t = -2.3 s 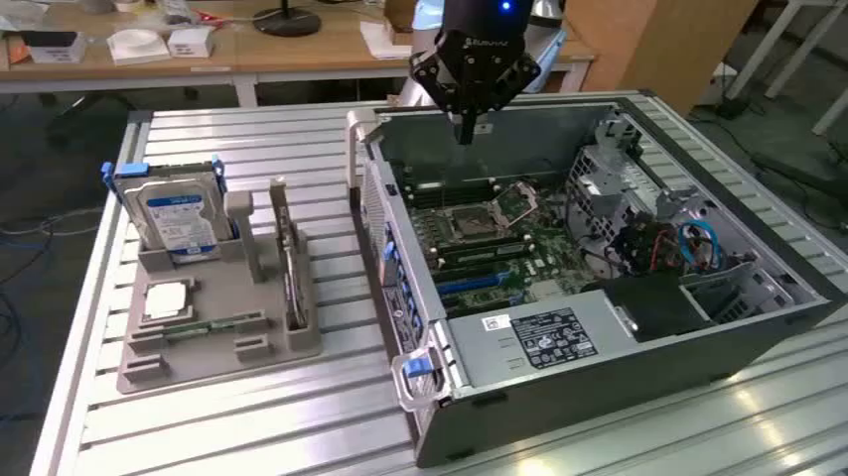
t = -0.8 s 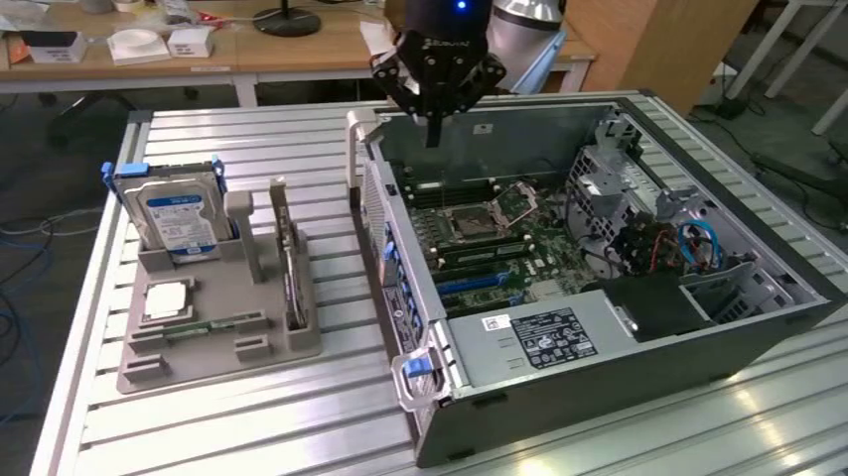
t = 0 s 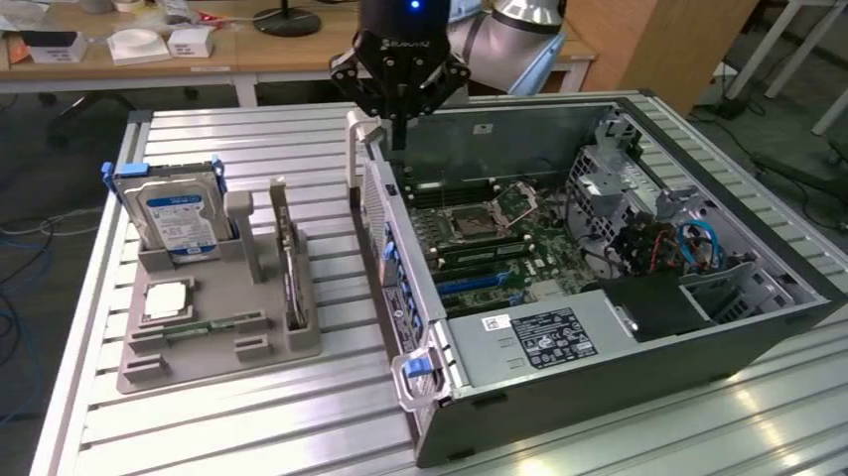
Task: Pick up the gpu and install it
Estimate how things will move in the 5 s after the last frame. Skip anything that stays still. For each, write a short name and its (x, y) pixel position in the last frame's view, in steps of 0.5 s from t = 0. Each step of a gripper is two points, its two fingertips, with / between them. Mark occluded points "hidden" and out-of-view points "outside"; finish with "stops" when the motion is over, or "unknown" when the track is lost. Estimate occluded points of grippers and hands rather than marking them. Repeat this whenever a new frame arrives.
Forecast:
black two-finger gripper: (395, 149)/(403, 149) (382, 151)/(388, 151) (361, 153)/(367, 153) (337, 155)/(344, 155) (310, 157)/(318, 157) (293, 159)/(301, 159) (276, 161)/(284, 161) (259, 162)/(267, 162) (256, 163)/(264, 163) (253, 163)/(266, 162) (248, 164)/(272, 161)

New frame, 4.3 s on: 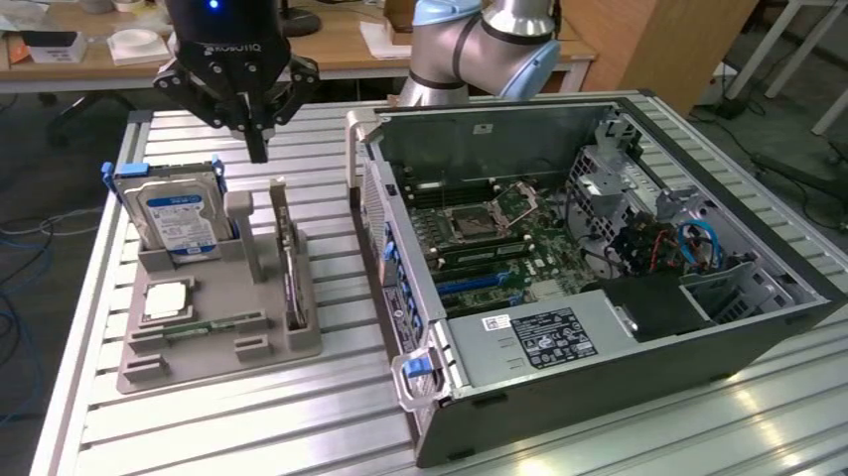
black two-finger gripper: (256, 163)/(264, 163) (250, 163)/(269, 162) (242, 164)/(277, 161) (231, 164)/(285, 161) (225, 168)/(288, 163) (224, 175)/(289, 169) (224, 183)/(289, 176) (226, 191)/(290, 184) (231, 205)/(293, 196) (235, 218)/(297, 208) (239, 225)/(300, 215)

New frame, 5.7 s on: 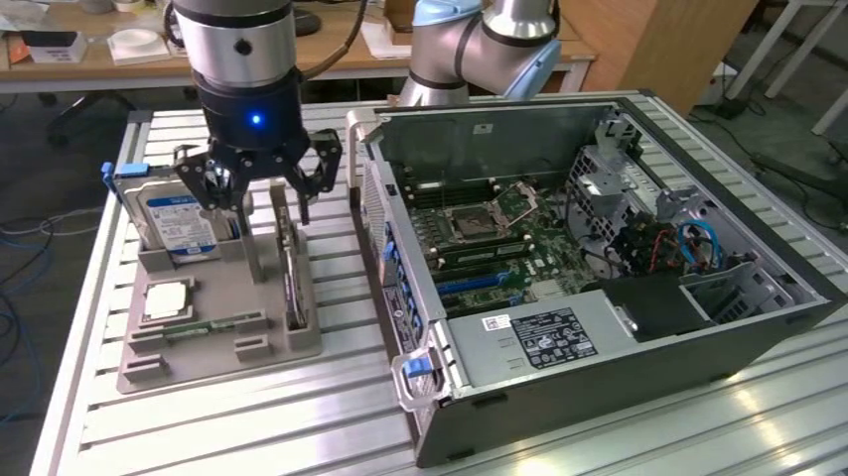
black two-finger gripper: (245, 235)/(305, 225) (247, 240)/(306, 231) (248, 245)/(308, 237) (250, 250)/(309, 242) (251, 255)/(309, 247) (252, 260)/(310, 252) (253, 266)/(310, 258) (253, 266)/(310, 258) (254, 269)/(311, 261) (256, 273)/(311, 265) (257, 277)/(311, 269)

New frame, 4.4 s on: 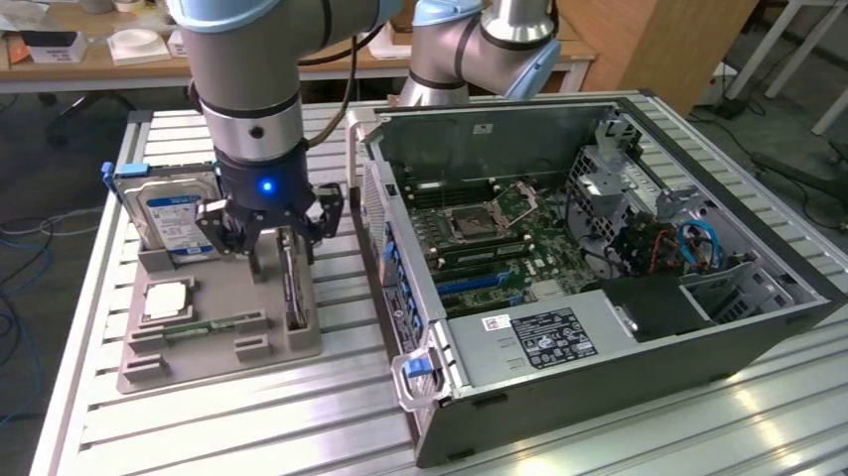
black two-finger gripper: (256, 272)/(311, 264) (257, 276)/(311, 268) (257, 279)/(311, 271) (257, 280)/(311, 272) (257, 280)/(311, 272) (264, 280)/(306, 275) (268, 280)/(302, 276) stops

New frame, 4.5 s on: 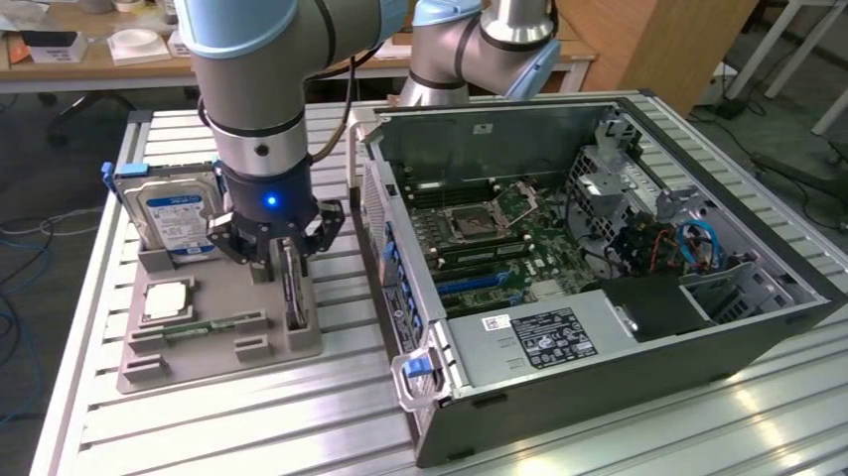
graphics card: (290, 266) (290, 266) (290, 266) (290, 266) (289, 264) (287, 259) (284, 247) (281, 233) (278, 218) (275, 202) (272, 187)
black two-finger gripper: (270, 280)/(305, 276) (273, 280)/(302, 277) (276, 280)/(300, 277) (278, 280)/(298, 277) (279, 278)/(296, 275) (277, 272)/(295, 270) (274, 258)/(293, 255) (270, 244)/(291, 241) (267, 229)/(288, 227) (263, 212)/(286, 210) (260, 195)/(283, 193)

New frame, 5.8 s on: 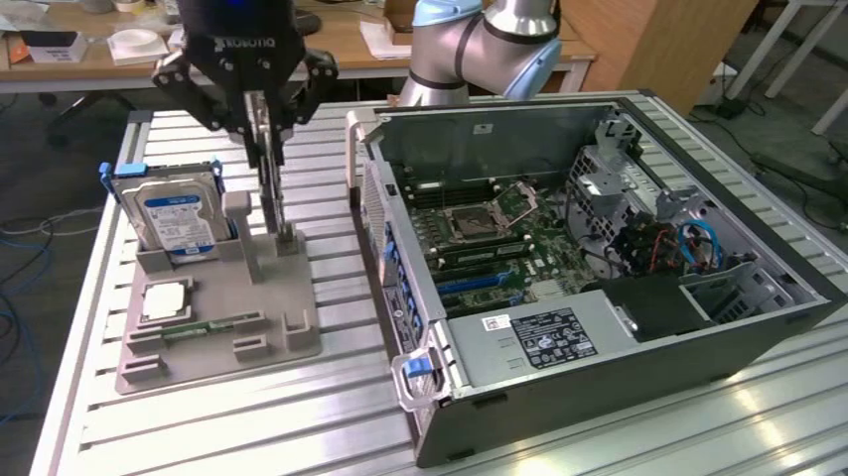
graphics card: (268, 163) (264, 144) (270, 135) (284, 132) (306, 131) (326, 129) (347, 127) (368, 125) (384, 124) (401, 123) (417, 122)
black two-finger gripper: (254, 168)/(280, 165) (251, 150)/(277, 148) (257, 141)/(284, 140) (270, 139)/(297, 138) (292, 137)/(318, 136) (312, 136)/(338, 134) (333, 135)/(358, 132) (353, 133)/(377, 131) (370, 132)/(394, 130) (388, 131)/(411, 129) (405, 129)/(428, 128)

